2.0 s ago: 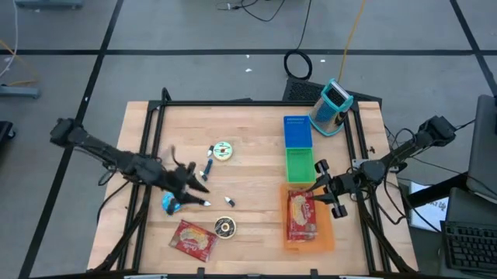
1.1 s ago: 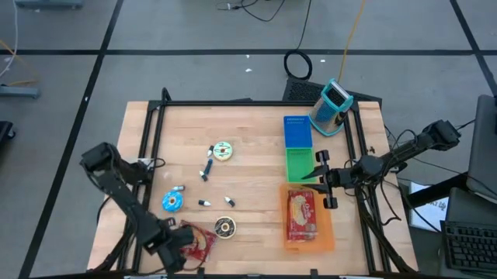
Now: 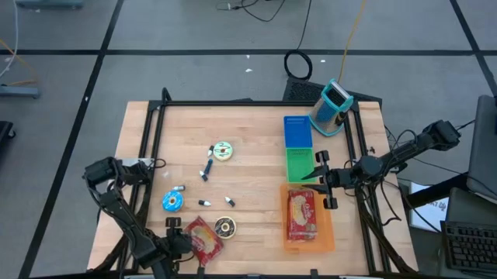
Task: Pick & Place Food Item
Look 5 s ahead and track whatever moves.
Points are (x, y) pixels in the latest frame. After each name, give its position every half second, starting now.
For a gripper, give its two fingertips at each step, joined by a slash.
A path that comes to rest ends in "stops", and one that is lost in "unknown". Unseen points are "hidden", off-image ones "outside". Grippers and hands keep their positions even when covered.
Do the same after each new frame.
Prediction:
red snack packet: (201, 240) (207, 244) (203, 225) (202, 223) (200, 221) (201, 222) (205, 216) (214, 189) (225, 173) (237, 174) (238, 174)
small dark bottle with white cap: (204, 203) (204, 203) (202, 198) (195, 195) stops
robot's left gripper: (186, 233)/(186, 243) (194, 231)/(192, 240) (185, 216)/(187, 225) (200, 230)/(202, 240) (203, 234)/(205, 243) (203, 234)/(204, 238) (205, 232)/(205, 232) (209, 183)/(210, 183) (229, 175)/(229, 175) (233, 173)/(233, 173) (234, 174)/(234, 174)
robot's right gripper: (302, 184)/(301, 180) (302, 185)/(301, 180) (301, 185)/(301, 180) (302, 185)/(301, 180) (302, 184)/(301, 180) (302, 185)/(301, 180) (301, 185)/(300, 180) (299, 184)/(298, 180) (281, 170)/(281, 162) (253, 170)/(252, 157) (242, 178)/(239, 167)

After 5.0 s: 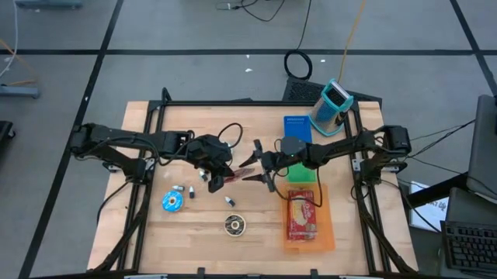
red snack packet: (238, 174) (238, 175) (240, 181) (265, 182) (297, 191) (301, 193) (304, 195) (304, 198) (308, 209) (310, 215) (310, 215)
robot's left gripper: (234, 174)/(234, 174) (233, 174)/(233, 174) (234, 171)/(233, 176) (212, 149)/(212, 156) (201, 141)/(202, 146) stops
robot's right gripper: (242, 178)/(239, 167) (241, 176)/(240, 173) (242, 180)/(242, 180) (269, 180)/(269, 180) (303, 190)/(303, 190) (308, 192)/(308, 192) (311, 195)/(310, 194) (311, 197)/(310, 194) (317, 207)/(312, 197) (324, 209)/(317, 200) (306, 204)/(302, 194)

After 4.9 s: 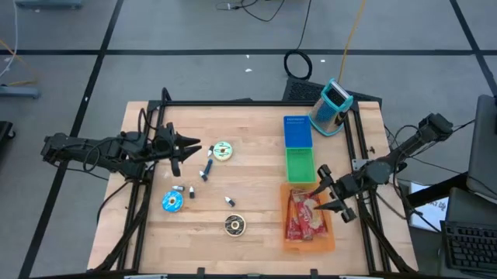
blue-labelled spool: (172, 201) (172, 201) (172, 201) (172, 201) (172, 201) (172, 202) (174, 204) (186, 201) (219, 179) (250, 185) (252, 188)
robot's left gripper: (201, 140)/(202, 146) (201, 139)/(202, 144) (200, 171)/(200, 175) (170, 185)/(174, 188) (165, 192)/(170, 196) (163, 197)/(171, 204) (170, 201)/(172, 203) (182, 202)/(182, 202) (222, 167)/(223, 168) (253, 179)/(253, 180) (256, 183)/(256, 184)
robot's right gripper: (313, 207)/(308, 197) (289, 192)/(288, 182) (285, 187)/(284, 178) (285, 187)/(284, 178) (286, 189)/(283, 180) (286, 190)/(283, 181) (285, 190)/(283, 181) (285, 189)/(283, 180) (284, 176)/(283, 168) (267, 181)/(267, 168) (255, 188)/(253, 174)

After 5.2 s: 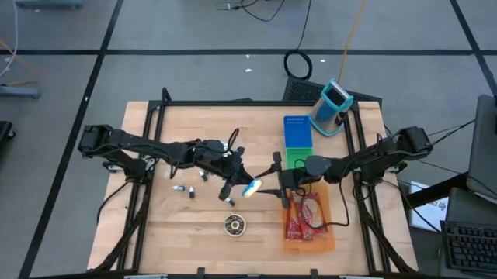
blue-labelled spool: (252, 188) (252, 190) (268, 179) (284, 168) (297, 159) (299, 162) (298, 165) (294, 170) (294, 172) (297, 171) (299, 170)
robot's left gripper: (255, 183)/(255, 183) (257, 182)/(256, 184) (256, 157)/(256, 167) (252, 149)/(253, 164) stops
robot's right gripper: (256, 191)/(254, 179) (257, 189)/(257, 188) (259, 194)/(259, 194) (284, 169)/(284, 169) (299, 159)/(299, 159) (299, 163)/(299, 162) (297, 166)/(298, 160) (294, 179)/(294, 173) (293, 175)/(294, 169) (296, 174)/(297, 169) (297, 174)/(298, 169)

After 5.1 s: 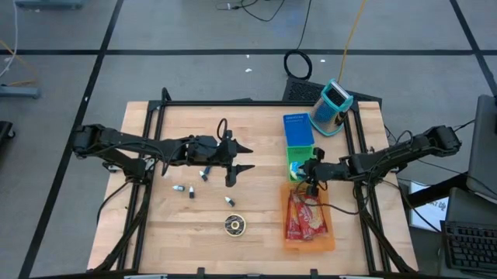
green and white spool: hidden (223, 150) hidden hidden hidden hidden hidden (259, 180) (259, 182) (259, 183) (267, 177)
robot's left gripper: (253, 151)/(254, 165) (238, 145)/(243, 157) (223, 146)/(231, 155) (221, 152)/(227, 162) (223, 155)/(226, 160) (234, 164)/(235, 165) (252, 191)/(252, 191) (255, 183)/(254, 184) (255, 186)/(255, 186) (255, 186)/(255, 187) (259, 164)/(256, 174)
robot's right gripper: (297, 174)/(298, 168) (294, 167)/(295, 161) (292, 163)/(293, 157) (291, 164)/(291, 158) (291, 164)/(291, 158) (290, 164)/(291, 158) (286, 170)/(287, 164) (271, 181)/(271, 168) (261, 187)/(260, 174) (262, 185)/(261, 179) (264, 184)/(263, 183)

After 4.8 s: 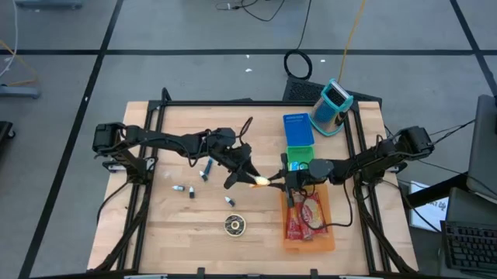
green and white spool: (260, 181) (277, 171) (292, 167) (304, 167) (306, 171) (304, 173) (301, 175) (298, 173) stops
robot's left gripper: (260, 176)/(258, 182) (257, 145)/(255, 158) (249, 138)/(253, 151) stops
robot's right gripper: (262, 184)/(262, 184) (274, 176)/(274, 176) (299, 168)/(299, 168) (310, 167)/(310, 166) (310, 170)/(311, 167) (306, 178)/(308, 171) (304, 181)/(305, 175) (300, 175)/(302, 170) (298, 177)/(299, 173) (298, 179)/(301, 168) (295, 183)/(297, 172)

